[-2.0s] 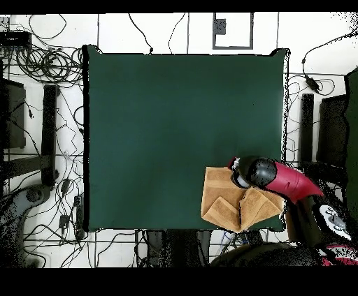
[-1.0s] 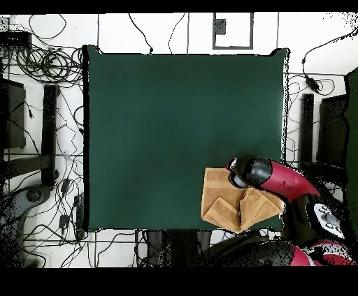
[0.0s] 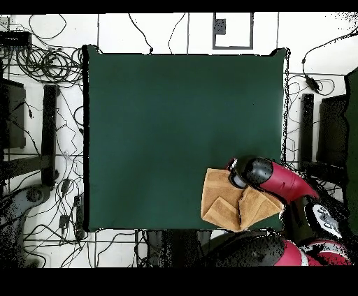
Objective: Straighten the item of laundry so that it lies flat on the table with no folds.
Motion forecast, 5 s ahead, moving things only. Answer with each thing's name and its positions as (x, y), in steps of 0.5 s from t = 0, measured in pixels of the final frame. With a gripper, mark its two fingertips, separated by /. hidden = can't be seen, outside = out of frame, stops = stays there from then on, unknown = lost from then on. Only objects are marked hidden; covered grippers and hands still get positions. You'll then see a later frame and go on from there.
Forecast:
tan towel: (242, 196) (242, 196) (242, 196) (242, 196) (242, 196) (242, 196) (242, 195) (239, 193) (231, 188) (227, 184) (225, 182)
gripper: (238, 171)/(241, 173) (240, 172)/(240, 172) (240, 172)/(240, 172) (240, 172)/(240, 172) (240, 171)/(240, 171) (240, 170)/(240, 170) (239, 169)/(239, 169) (237, 168)/(237, 168) (226, 160)/(226, 160) (220, 155)/(220, 155) (219, 153)/(219, 153)

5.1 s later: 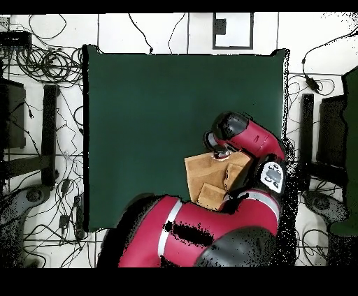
tan towel: (224, 182) (222, 178) (219, 174) (216, 168) (213, 162) (208, 155) (201, 145) (196, 133) (192, 127) (190, 126) (188, 125)
gripper: (219, 153)/(219, 153) (218, 151)/(218, 151) (216, 147)/(216, 147) (213, 140)/(213, 140) (212, 136)/(212, 136) (207, 128)/(207, 128) (201, 117)/(201, 117) (196, 105)/(196, 105) (192, 98)/(192, 98) (190, 97)/(190, 97) (189, 89)/(187, 99)

